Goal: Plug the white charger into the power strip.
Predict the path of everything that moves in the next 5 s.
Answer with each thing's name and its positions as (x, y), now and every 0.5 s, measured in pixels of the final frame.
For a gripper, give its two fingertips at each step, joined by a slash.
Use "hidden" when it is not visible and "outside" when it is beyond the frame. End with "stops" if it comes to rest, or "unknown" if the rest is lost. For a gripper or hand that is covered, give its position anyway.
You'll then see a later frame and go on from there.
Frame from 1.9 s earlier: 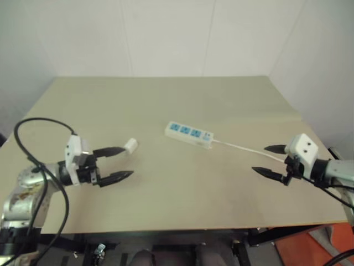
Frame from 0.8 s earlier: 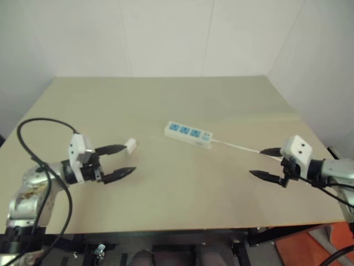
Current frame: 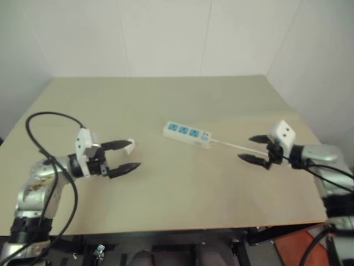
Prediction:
white power strip with blue sockets: (188, 135) (188, 135) (185, 135) (184, 136) (189, 147) (192, 154) (192, 154) (192, 154) (192, 154) (192, 154) (185, 163)
left gripper: (132, 142)/(141, 163) (141, 145)/(150, 165) (144, 144)/(154, 165) (147, 144)/(156, 166) (150, 144)/(159, 165) (149, 145)/(158, 166) (148, 145)/(157, 166) (152, 145)/(160, 166) (152, 144)/(160, 165) (152, 144)/(160, 165) (141, 129)/(156, 144)
right gripper: (248, 139)/(238, 155) (232, 141)/(220, 152) (226, 146)/(225, 148) (222, 155)/(221, 157) (231, 167)/(230, 170) (233, 160)/(228, 171) (223, 146)/(211, 162) (216, 151)/(203, 165) (213, 155)/(200, 167) (211, 153)/(199, 165) (204, 159)/(196, 175)

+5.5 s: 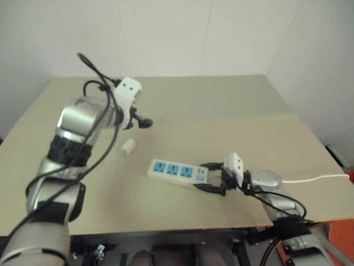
white power strip with blue sockets: (178, 173) (174, 174) (172, 174) (172, 173) (172, 173) (172, 174) (171, 177) (168, 180) stops
white charger: (128, 147) (126, 147) (125, 148) (125, 148) (125, 148) (156, 102) (173, 137) (170, 165) (173, 169) (176, 173) (177, 175)
left gripper: (130, 114)/(152, 124) (122, 126)/(143, 135) (118, 134)/(139, 142) (119, 138)/(138, 146) (122, 143)/(132, 147) (158, 91)/(165, 94) (177, 125)/(181, 132) (178, 154)/(177, 162) (180, 159)/(180, 166) (183, 163)/(183, 171) (184, 166)/(184, 174)
right gripper: (198, 165)/(193, 185) (195, 167)/(189, 186) (192, 168)/(186, 188) (192, 168)/(186, 188) (192, 168)/(186, 188) (192, 169)/(186, 188) (191, 170)/(187, 191) (188, 170)/(185, 192) stops

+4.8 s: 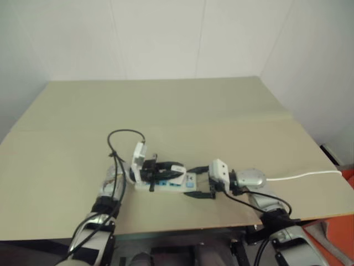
white power strip with blue sockets: (166, 182) (166, 182) (165, 183) (165, 183) (165, 183) (165, 183) (166, 183) (166, 183) (163, 183) (159, 183) (158, 183)
white charger: (178, 175) (177, 176) (177, 176) (176, 176) (177, 177) (177, 177) (178, 178) (180, 179) (177, 179) (171, 179) (167, 180)
left gripper: (184, 166)/(184, 173) (183, 166)/(183, 174) (182, 167)/(182, 174) (182, 167)/(182, 175) (183, 167)/(183, 175) (183, 168)/(184, 176) (185, 169)/(185, 177) (186, 170)/(186, 179) (183, 171)/(184, 180) (177, 171)/(177, 180) (173, 171)/(172, 181)
right gripper: (186, 171)/(184, 193) (186, 172)/(183, 193) (185, 172)/(183, 194) (185, 172)/(183, 194) (186, 172)/(183, 194) (186, 172)/(183, 194) (186, 173)/(183, 194) (186, 173)/(183, 194) (183, 173)/(179, 194) (180, 173)/(176, 194) (178, 173)/(175, 195)

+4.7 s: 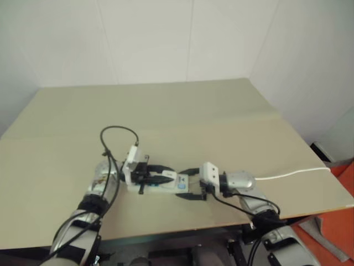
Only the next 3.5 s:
left gripper: (175, 171)/(174, 180) (171, 172)/(170, 181) (174, 172)/(174, 181) (175, 173)/(174, 182) (174, 175)/(174, 185) (171, 175)/(171, 189) (154, 160)/(154, 178) (136, 146)/(138, 167)

